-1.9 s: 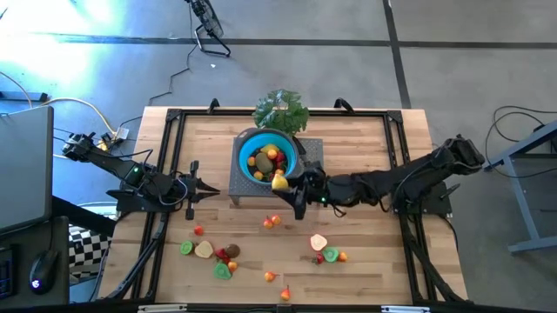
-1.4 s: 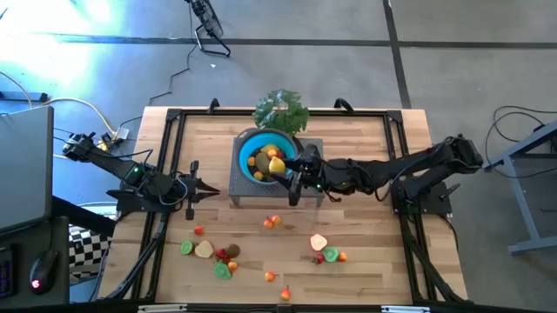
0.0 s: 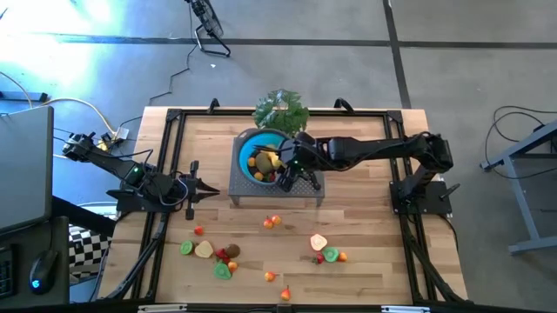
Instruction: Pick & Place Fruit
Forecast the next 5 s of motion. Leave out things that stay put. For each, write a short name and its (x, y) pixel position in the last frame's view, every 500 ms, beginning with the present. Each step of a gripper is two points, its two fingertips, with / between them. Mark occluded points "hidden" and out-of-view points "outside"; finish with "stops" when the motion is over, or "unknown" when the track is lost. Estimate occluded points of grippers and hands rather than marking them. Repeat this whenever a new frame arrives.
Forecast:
robot's right gripper: (275, 167)/(281, 157) (273, 168)/(279, 155) (280, 167)/(284, 159) (294, 201)/(295, 194) (314, 211)/(316, 207) (313, 227)/(316, 224) (315, 236)/(318, 233) (317, 243)/(320, 240) (315, 248)/(322, 243) (313, 256)/(328, 246) (310, 249)/(325, 237)

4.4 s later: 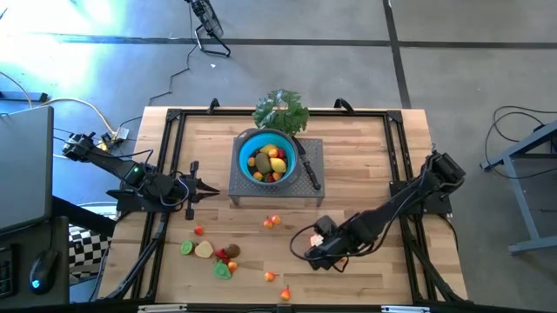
robot's right gripper: (314, 256)/(329, 247) (310, 249)/(325, 237) (309, 250)/(324, 238) (309, 248)/(324, 237) (311, 241)/(326, 230) (310, 243)/(326, 232) (309, 241)/(324, 230) (306, 242)/(321, 230) stops

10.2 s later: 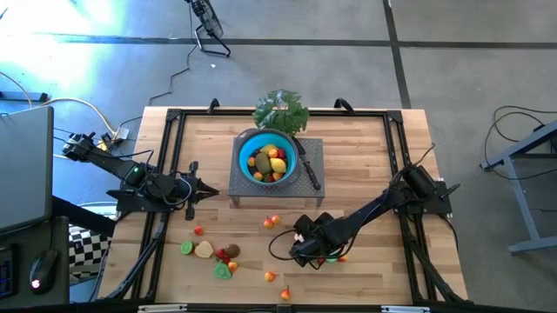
red apple half: (302, 237) (302, 237) (302, 237) (302, 237) (302, 237) (302, 237) (301, 237) (301, 237) (285, 219) (270, 201) (274, 178)
robot's right gripper: (298, 242)/(308, 232) (298, 243)/(308, 232) (298, 243)/(308, 231) (298, 243)/(308, 231) (298, 243)/(308, 231) (298, 242)/(308, 232) (298, 242)/(308, 232) (297, 245)/(307, 234) (290, 237)/(299, 227) (268, 209)/(273, 195) (269, 175)/(277, 162)

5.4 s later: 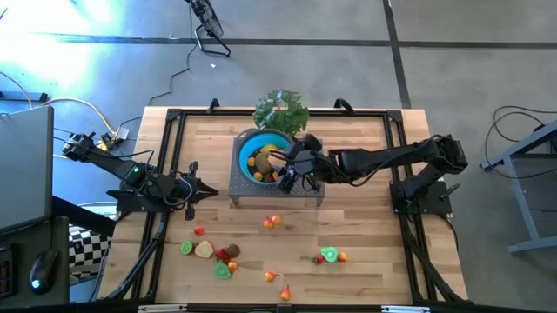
robot's right gripper: (273, 165)/(282, 152) (273, 164)/(283, 149) (281, 166)/(288, 154) (296, 205)/(298, 199) (317, 226)/(319, 223) (330, 246)/(332, 243) (334, 253)/(334, 253) (333, 251)/(333, 251) (333, 255)/(333, 255) (327, 258)/(336, 246) (323, 257)/(335, 240)

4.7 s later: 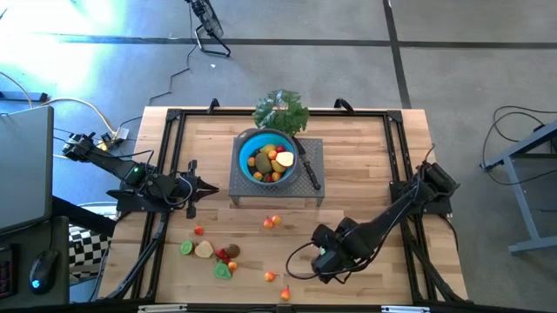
green pear half: (328, 253) hidden hidden hidden hidden hidden hidden hidden (293, 218) (281, 196) (268, 174)
robot's right gripper: (324, 257)/(335, 241) (325, 262)/(337, 245) (329, 263)/(337, 245) (331, 265)/(338, 247) (329, 264)/(336, 246) (328, 264)/(333, 250) (325, 261)/(331, 251) (314, 253)/(321, 243) (283, 227)/(290, 216) (258, 189)/(264, 178) (254, 166)/(260, 157)

